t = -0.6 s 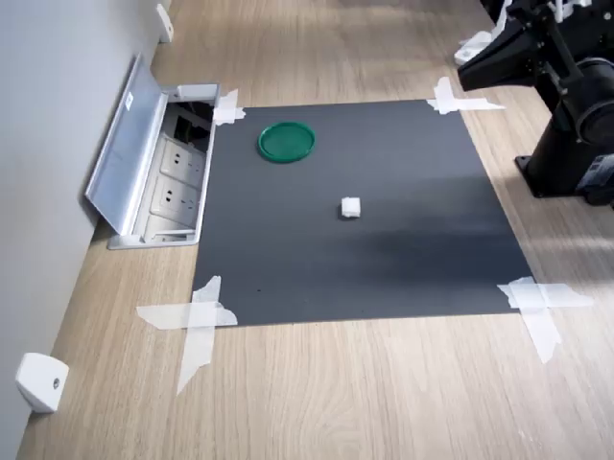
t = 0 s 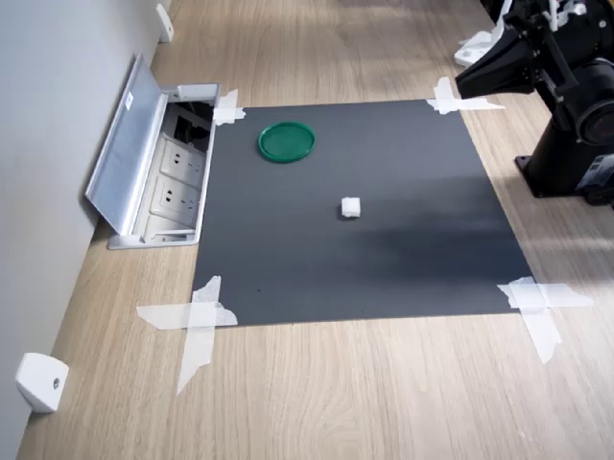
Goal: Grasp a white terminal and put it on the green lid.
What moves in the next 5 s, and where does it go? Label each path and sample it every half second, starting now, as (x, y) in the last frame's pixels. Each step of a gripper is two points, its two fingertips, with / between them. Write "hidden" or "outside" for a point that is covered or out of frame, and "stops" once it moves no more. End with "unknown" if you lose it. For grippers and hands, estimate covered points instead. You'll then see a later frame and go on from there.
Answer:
black robot gripper: (460, 92)/(458, 82) (439, 96)/(433, 85) (418, 100)/(408, 88) (396, 104)/(384, 90) (381, 103)/(362, 76) (361, 155)/(342, 120) (349, 185)/(336, 150) (354, 202)/(343, 167) (351, 212)/(344, 177) (348, 221)/(345, 187) (347, 225)/(346, 196)

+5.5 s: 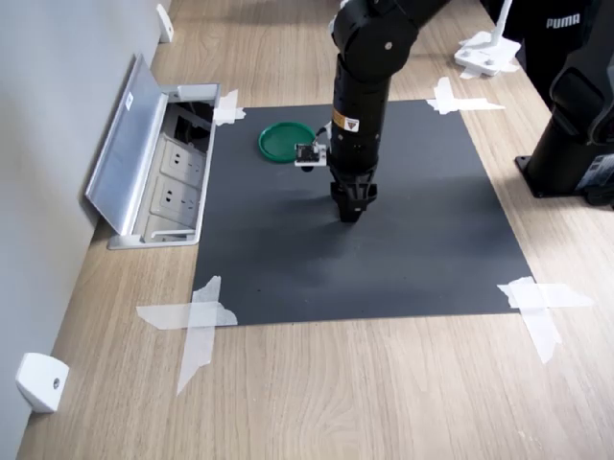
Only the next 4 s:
black robot gripper: (349, 220)/(348, 206) (337, 212)/(335, 199) (320, 180)/(315, 167) (302, 141)/(293, 128) (294, 135)/(281, 119) (288, 136)/(272, 116) outside outside outside

